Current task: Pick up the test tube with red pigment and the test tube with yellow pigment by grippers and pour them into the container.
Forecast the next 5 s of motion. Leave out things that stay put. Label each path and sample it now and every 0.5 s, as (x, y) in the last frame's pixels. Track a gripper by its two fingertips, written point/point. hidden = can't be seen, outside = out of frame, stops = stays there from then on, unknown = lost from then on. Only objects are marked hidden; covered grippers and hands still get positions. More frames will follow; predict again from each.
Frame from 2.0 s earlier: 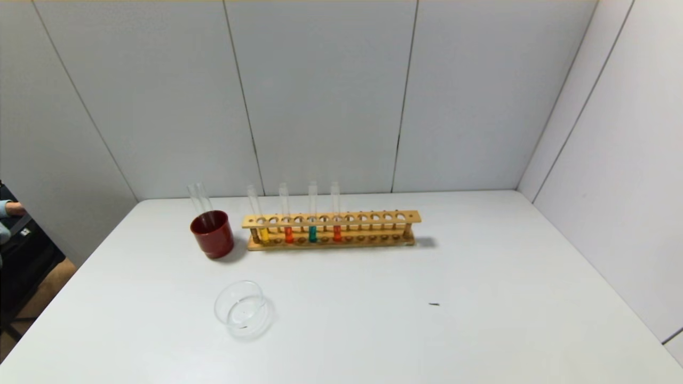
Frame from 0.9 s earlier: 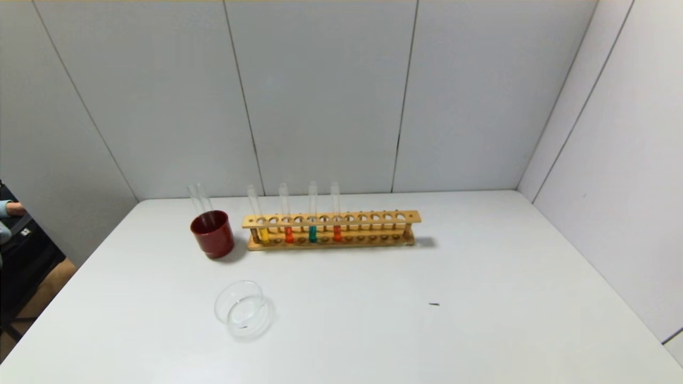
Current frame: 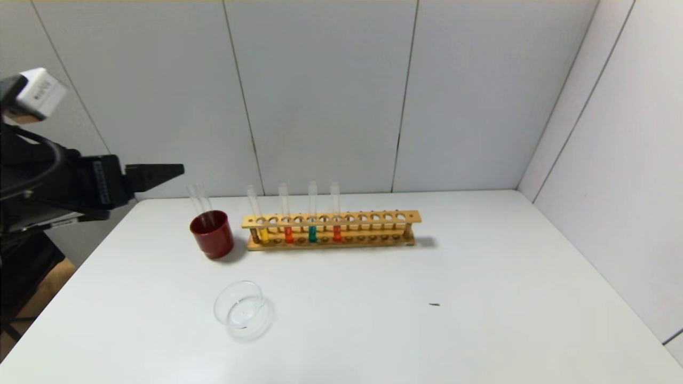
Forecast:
test tube with yellow pigment: (258, 214) (258, 214) (258, 214) (258, 214) (258, 214) (257, 210) (248, 191) (217, 203) (185, 215) (181, 235) (187, 259)
robot's left gripper: (110, 163)/(170, 160) (191, 189)/(239, 189) (216, 199)/(259, 199) (227, 196)/(268, 196) (241, 196)/(272, 196) (255, 194)/(262, 194) (248, 166)/(255, 166) (216, 142)/(224, 144) (188, 195)/(194, 202) (200, 224)/(201, 233) (210, 243)/(209, 251)

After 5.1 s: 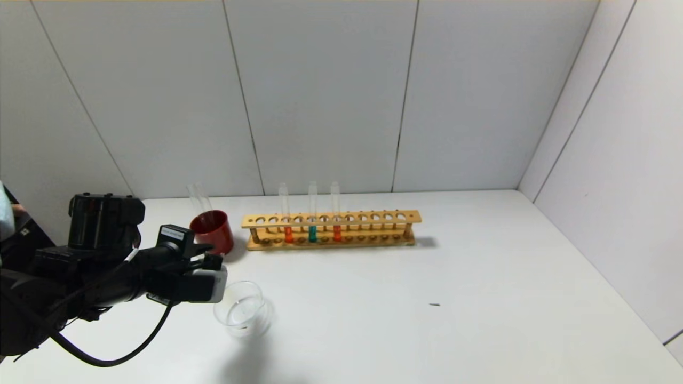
test tube with yellow pigment: (188, 262) (193, 257) (198, 250) (201, 244) (201, 240) (201, 235) (196, 232) (181, 221) (161, 195) (168, 187) (187, 194)
robot's left gripper: (210, 246)/(209, 254) (209, 250)/(206, 258) (210, 248)/(206, 255) (212, 245)/(208, 252) (214, 244)/(210, 251) (214, 240)/(210, 246) (215, 237)/(210, 243) (192, 214)/(194, 222) (156, 172)/(165, 175) (161, 165)/(169, 166) (183, 171)/(190, 172)

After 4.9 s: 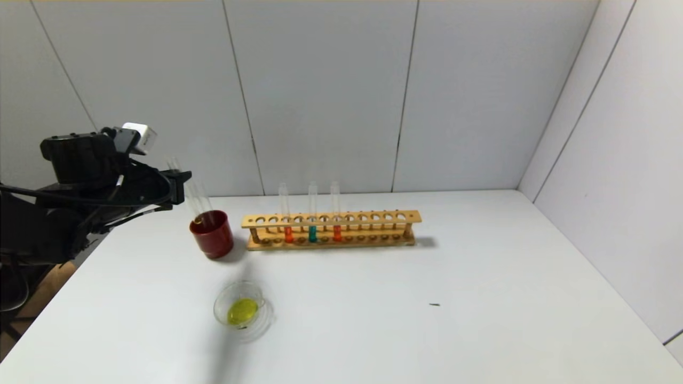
test tube with yellow pigment: (186, 192) (193, 206) (201, 221) (204, 230) (204, 230) (204, 230) (204, 230) hidden hidden hidden hidden
test tube with red pigment: (286, 213) (286, 213) (286, 213) (286, 213) (286, 213) (286, 213) (286, 213) (286, 213) (285, 213) (282, 206) (272, 174)
robot's left gripper: (180, 170)/(187, 171) (193, 186)/(199, 187) (188, 189)/(205, 191) (176, 183)/(216, 189) (180, 158)/(223, 166) (227, 159)/(270, 173) (250, 181)/(290, 196) (261, 186)/(298, 199) (273, 193)/(296, 201) (286, 191)/(291, 193) (282, 157)/(288, 159)

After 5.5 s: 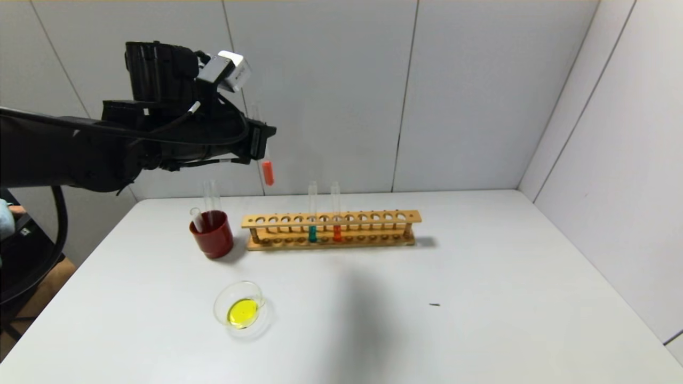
test tube with red pigment: (263, 145) (232, 194) hidden hidden (195, 253) (204, 251) stops
robot's left gripper: (266, 122)/(273, 125) (231, 189)/(235, 198) (215, 232)/(216, 241) (220, 245)/(219, 254) (217, 254)/(213, 262) (217, 259)/(212, 266) (218, 254)/(213, 260) (215, 253)/(210, 260) (218, 251)/(213, 257) stops

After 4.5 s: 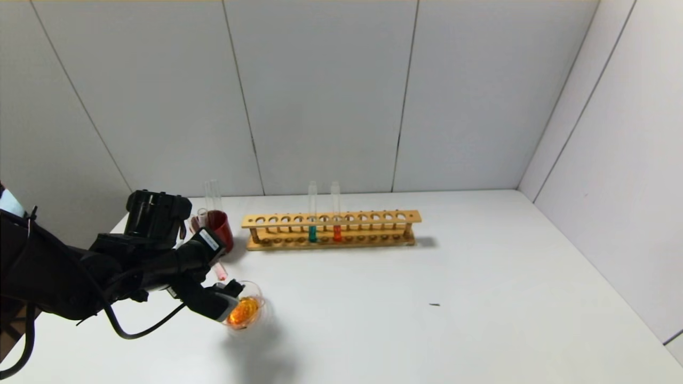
test tube with red pigment: (209, 252) (208, 251) (204, 245) (204, 240) (205, 235) (200, 228) (173, 209) (172, 200) (175, 193) (179, 186) (190, 195)
robot's left gripper: (221, 251)/(216, 257) (221, 250)/(216, 256) (216, 246)/(210, 252) (219, 244)/(212, 249) (218, 241)/(211, 246) (215, 234)/(208, 239) (191, 208)/(186, 216) (164, 203)/(166, 213) (173, 188)/(182, 194) (176, 162)/(184, 164) (189, 172)/(197, 173)

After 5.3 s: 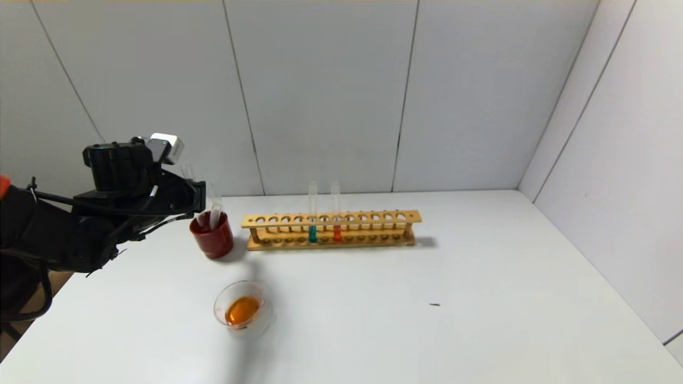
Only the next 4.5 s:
test tube with red pigment: (196, 199) (199, 207) (201, 212) (203, 215) (201, 221) (200, 226) stops
robot's left gripper: (193, 179)/(201, 180) (191, 186)/(198, 186) (195, 193)/(202, 194) (197, 194)/(204, 194) (197, 193)/(206, 194) (184, 192)/(219, 196) (179, 178)/(223, 184) (159, 142)/(209, 148) (36, 116)/(117, 130) outside

